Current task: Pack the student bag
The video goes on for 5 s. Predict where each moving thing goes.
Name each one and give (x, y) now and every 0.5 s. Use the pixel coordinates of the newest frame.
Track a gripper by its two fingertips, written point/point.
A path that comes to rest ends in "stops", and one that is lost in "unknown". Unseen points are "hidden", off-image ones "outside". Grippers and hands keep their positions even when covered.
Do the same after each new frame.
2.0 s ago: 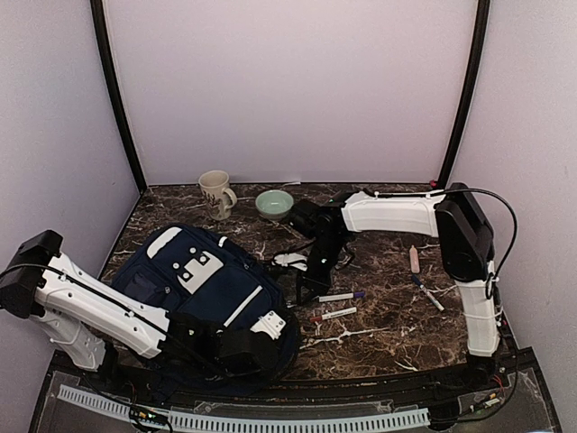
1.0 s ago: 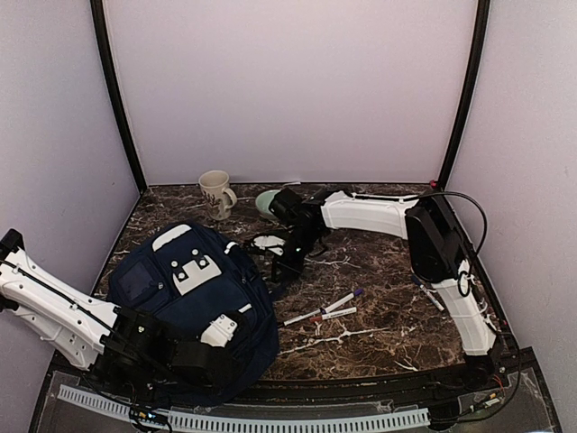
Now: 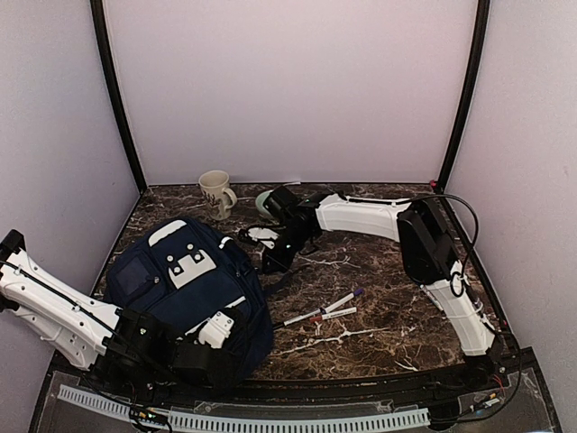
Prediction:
navy blue backpack: (190, 304) (190, 304) (190, 304) (190, 304) (190, 304) (207, 305) (222, 306) (226, 307) stops
left gripper: (234, 364)/(231, 370) (231, 355)/(224, 366) (222, 329)/(213, 349) (174, 301)/(167, 321) (172, 314)/(166, 331) (175, 312)/(172, 323) (201, 308)/(196, 317) (225, 301)/(217, 315) (240, 299)/(230, 318) stops
right gripper: (263, 272)/(270, 273) (274, 258)/(289, 260) (275, 255)/(294, 256) (253, 257)/(265, 260) (247, 257)/(254, 261) (270, 261)/(276, 265) (294, 262)/(304, 266) (322, 278)/(341, 282) (325, 305)/(348, 305) (309, 322)/(330, 318) (306, 324)/(325, 322)

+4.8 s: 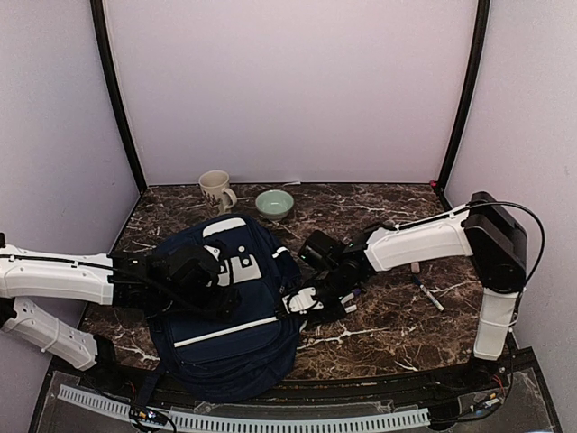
navy blue backpack: (226, 307) (226, 307) (226, 307) (226, 307) (225, 307) (225, 307) (225, 307) (225, 307) (225, 304) (230, 294) (234, 287)
white marker with black cap: (301, 327) (306, 324) (318, 316) (329, 313) (331, 312) (331, 312) (331, 312) (331, 312) (331, 312) (333, 309) (334, 308)
white marker with red cap: (334, 315) (346, 323) (352, 329) stops
white marker with purple cap: (343, 301) hidden (361, 302) stops
left gripper: (239, 301)/(231, 318) (239, 303)/(230, 318) (252, 330)/(229, 345) (254, 354)/(226, 365) (256, 370)/(230, 378) (267, 383)/(244, 392) (275, 390)/(254, 401) (263, 388)/(247, 395) (268, 365)/(263, 369) (271, 315)/(267, 319) (272, 282)/(268, 287)
right gripper: (302, 325)/(321, 322) (314, 323)/(334, 321) (335, 314)/(356, 314) (346, 304)/(364, 307) (340, 280)/(361, 286) (334, 266)/(357, 272) (334, 272)/(357, 277) (333, 273)/(357, 277) (333, 274)/(357, 279) (338, 281)/(360, 285) (341, 296)/(362, 298)

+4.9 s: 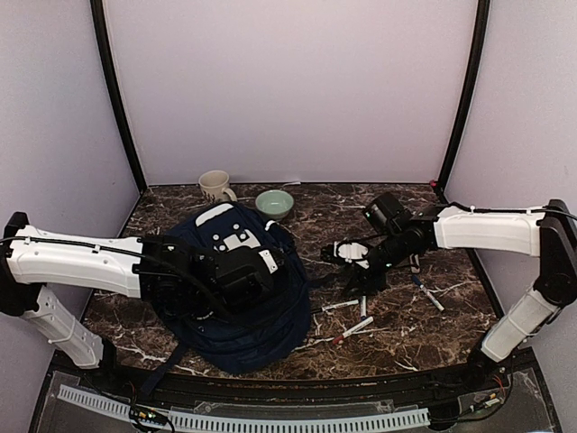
white marker with black cap: (334, 308) (334, 308) (334, 308) hidden (333, 297) (333, 297) (335, 296) (340, 290) (346, 280) (331, 235) hidden
left gripper: (272, 287)/(269, 291) (271, 268)/(268, 272) (265, 254)/(262, 259) (258, 252)/(255, 257) (257, 253)/(255, 257) (256, 252)/(253, 257) (254, 253)/(252, 258) (254, 253)/(251, 258) (253, 251)/(250, 256) (242, 246)/(239, 251) (240, 243)/(237, 248)
right gripper: (343, 292)/(363, 295) (338, 307)/(358, 308) (332, 316)/(352, 316) (330, 314)/(351, 315) (333, 300)/(355, 301) (332, 291)/(351, 291) (333, 299)/(347, 299) (339, 291)/(345, 294) (349, 279)/(352, 283) (338, 235)/(340, 240) (293, 260)/(296, 266)

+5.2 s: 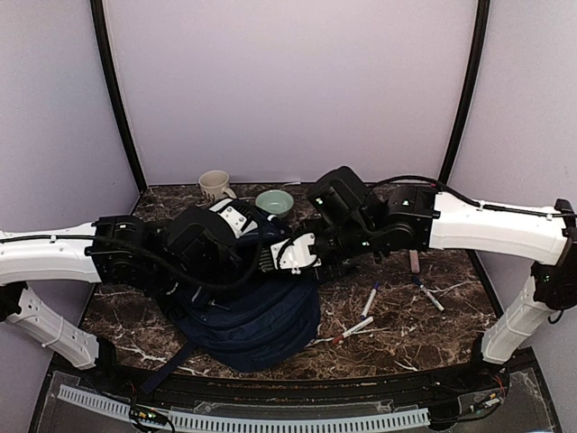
white marker with red cap: (353, 330) (353, 330) (353, 330) (353, 330) (353, 330) (353, 330) (353, 331) (356, 333) (335, 291) hidden hidden
left gripper: (239, 242)/(236, 246) (230, 237)/(227, 242) (226, 238)/(224, 242) (223, 239)/(220, 243) (221, 239)/(218, 244) (221, 239)/(218, 244) (223, 240)/(220, 244) (226, 241)/(224, 246) (228, 242)/(226, 246) (226, 240)/(223, 244) (214, 235)/(211, 240)
right gripper: (278, 273)/(280, 279) (244, 278)/(248, 285) (285, 296)/(297, 299) (327, 313)/(346, 314) (358, 334)/(381, 330) (357, 337)/(374, 336) (352, 333)/(361, 336) (354, 332)/(359, 337) (336, 290)/(339, 296) (276, 282)/(278, 287) (237, 286)/(239, 292)

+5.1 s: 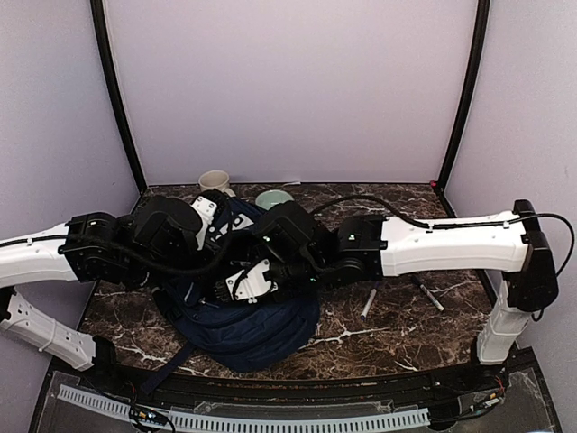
white marker with purple cap: (370, 301) (370, 301) (370, 301) hidden (370, 301) (370, 301) (369, 298) (353, 277) hidden hidden hidden
left gripper: (209, 234)/(206, 238) (209, 234)/(206, 238) (209, 234)/(206, 238) (212, 237)/(209, 242) (217, 240)/(214, 244) stops
right gripper: (229, 287)/(232, 292) (224, 282)/(230, 291) (247, 292)/(261, 301) (346, 333)/(367, 332) (372, 309)/(393, 309) (365, 300)/(381, 302) (368, 296)/(371, 301) (350, 276)/(354, 281) (286, 288)/(290, 294) (246, 291)/(251, 297) (233, 283)/(240, 291)

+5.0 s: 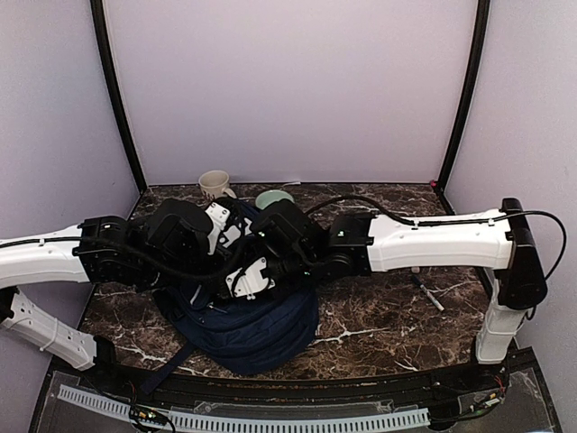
pink highlighter: (414, 260) (414, 260) hidden (414, 260) (415, 260) (410, 263) (404, 266) (405, 267) (399, 264) (332, 273) hidden
right gripper: (230, 284)/(236, 292) (308, 263)/(328, 271) (379, 265)/(401, 270) (412, 260)/(424, 266) (410, 258)/(421, 262) (406, 264)/(418, 266) (402, 269)/(415, 271) (397, 267)/(407, 268) (390, 263)/(397, 265) (330, 272)/(332, 280) (257, 327)/(261, 334)

